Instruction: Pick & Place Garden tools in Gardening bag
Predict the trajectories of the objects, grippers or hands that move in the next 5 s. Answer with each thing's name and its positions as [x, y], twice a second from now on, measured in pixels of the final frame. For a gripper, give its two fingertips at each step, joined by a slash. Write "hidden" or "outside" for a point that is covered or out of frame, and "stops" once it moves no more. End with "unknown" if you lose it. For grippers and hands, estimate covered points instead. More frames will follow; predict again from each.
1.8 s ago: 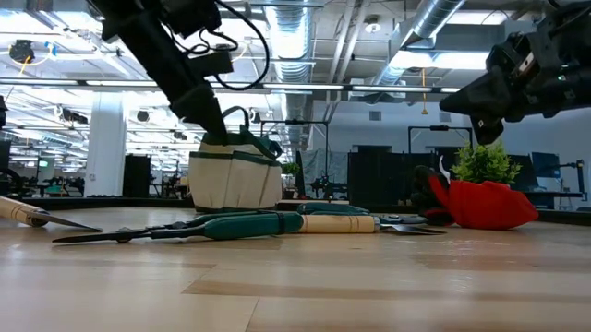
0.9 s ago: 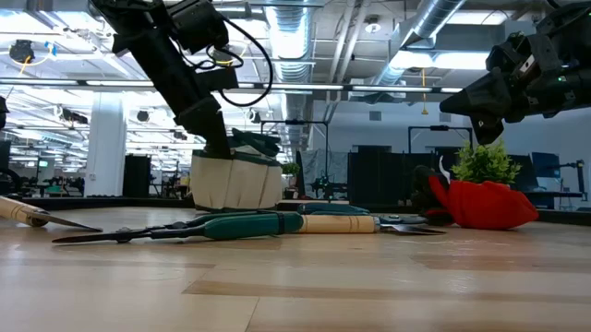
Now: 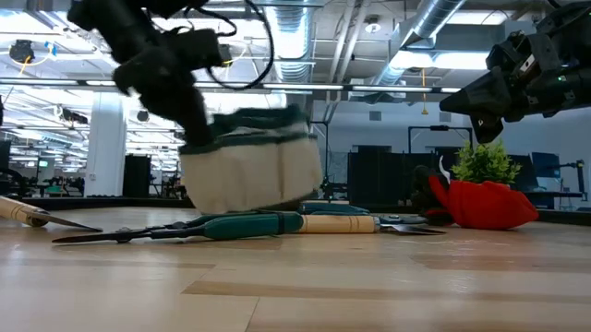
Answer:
beige and green gardening bag: [251, 161] [258, 150] [277, 165] [287, 158] [290, 159] [289, 162] stops
robot's left gripper: [210, 152]/[210, 152] [190, 165]/[190, 165] [223, 147]/[223, 147] [241, 125]/[242, 125] [241, 71]/[243, 68] [241, 61]/[242, 60] [252, 88]/[252, 88] [262, 85]/[260, 87] [270, 106]/[270, 116] [269, 108]/[271, 115] [263, 114]/[265, 120]
robot's right gripper: [439, 104]/[439, 104] [439, 104]/[439, 104] [439, 104]/[439, 104] [439, 105]/[439, 105] [439, 105]/[439, 105] [438, 100]/[438, 100] [419, 88]/[419, 88] [400, 109]/[400, 109] stops

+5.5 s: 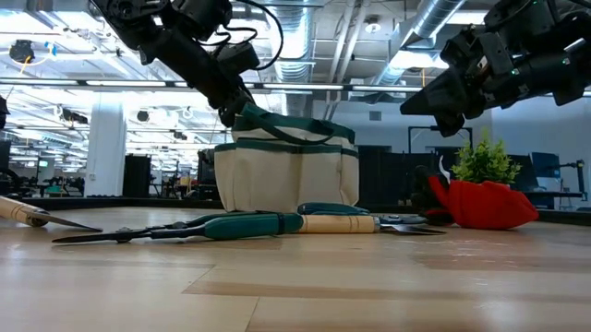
beige and green gardening bag: [286, 165] [281, 166] [275, 168] stops
teal-handled pruners: [360, 214] [360, 214] [360, 214] [360, 214] [360, 214] [360, 214] [360, 214] [360, 214] [359, 209] [348, 177] [315, 122]
robot's left gripper: [259, 115]/[263, 121] [246, 114]/[250, 121] [247, 114]/[252, 120] [245, 82]/[251, 85] [247, 50]/[249, 49] [243, 13]/[243, 13] [230, 44]/[230, 44] [209, 33]/[209, 32] [203, 13]/[203, 13] stops
robot's right gripper: [398, 107]/[398, 107] [398, 107]/[398, 107] [398, 107]/[398, 107] [400, 111]/[400, 111] [400, 110]/[400, 110] [403, 99]/[403, 99] [376, 123]/[376, 123] [335, 174]/[332, 172] [337, 220]/[332, 214] [333, 160]/[332, 160] [293, 62]/[293, 61]

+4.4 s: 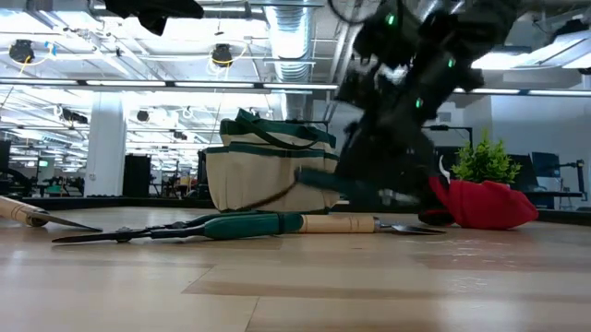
teal-handled pruners: [355, 188] [322, 133] [289, 78] [274, 114] hidden hidden hidden hidden hidden hidden hidden
robot's right gripper: [332, 181]/[330, 180] [298, 69]/[298, 68] [280, 77]/[280, 76] [266, 112]/[267, 111] [271, 130]/[271, 129] [271, 135]/[272, 133] [268, 114]/[271, 108] [344, 76]/[344, 77] [390, 119]/[390, 119] [427, 135]/[418, 139] [427, 153]/[414, 157]

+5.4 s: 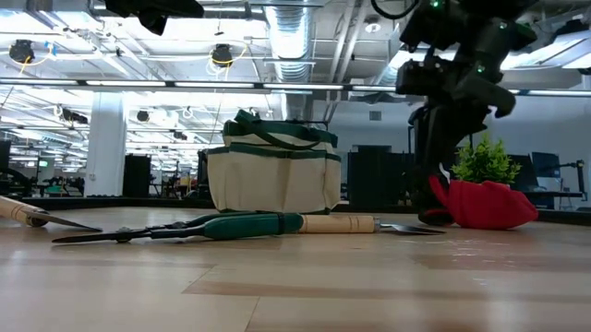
red and black gloves: [474, 201] [474, 201] [476, 202] [452, 178] [351, 88] [300, 85] [279, 107] [277, 121] stops
robot's left gripper: [203, 12]/[203, 12] [203, 12]/[203, 12] [203, 12]/[203, 12] [203, 12]/[203, 12] [203, 12]/[203, 12] [203, 12]/[203, 12] [203, 12]/[203, 12] [203, 12]/[203, 12] [203, 12]/[203, 12] [223, 3]/[223, 3] [242, 1]/[242, 1]
robot's right gripper: [422, 168]/[413, 168] [419, 167]/[412, 168] [428, 201]/[420, 200] [409, 168]/[409, 168] [322, 50]/[322, 50] [275, 61]/[275, 61] [261, 91]/[261, 91] [264, 101]/[264, 101] stops

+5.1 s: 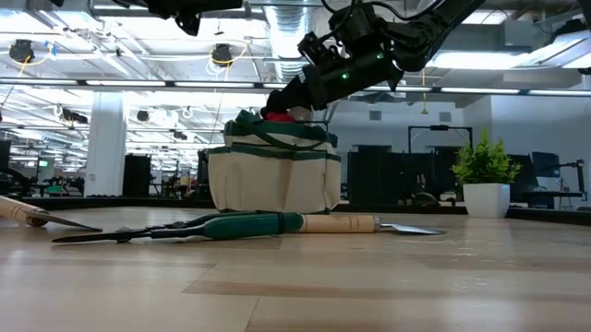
robot's left gripper: [242, 1]/[242, 1] [242, 1]/[241, 1] [242, 1]/[241, 1] [241, 3]/[241, 2] [241, 4]/[241, 4] [237, 37]/[236, 37] [202, 40]/[202, 39] [157, 37]/[157, 37] [145, 38]/[144, 38] stops
robot's right gripper: [267, 105]/[267, 105] [267, 105]/[267, 105] [266, 104]/[266, 104] [263, 92]/[266, 94] [316, 75]/[316, 78] [346, 100]/[346, 100] [363, 103]/[363, 103] [366, 98]/[366, 98] [374, 115]/[373, 115] [363, 172]/[357, 175] [359, 229]/[351, 226]

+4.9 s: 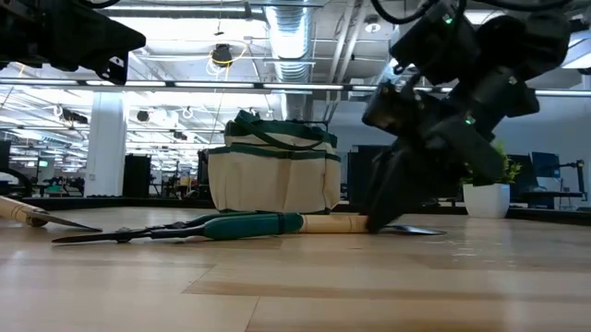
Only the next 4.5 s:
wooden-handled trowel: [367, 225] [369, 224] [385, 202] [378, 139] [361, 123] [356, 116] [352, 113] stops
robot's left gripper: [145, 39]/[144, 39] [145, 39]/[144, 39] [145, 39]/[144, 39] [162, 48]/[162, 47] [191, 42]/[191, 42] [191, 35]/[191, 35] [195, 49]/[195, 49] [237, 77]/[237, 77] [272, 81]/[272, 80] [287, 78]/[288, 61]
robot's right gripper: [363, 225]/[355, 223] [357, 229]/[355, 228] [380, 184]/[378, 183] [372, 140]/[369, 139] [354, 123]/[352, 121] [353, 117]/[352, 115] [349, 113]/[347, 111] stops

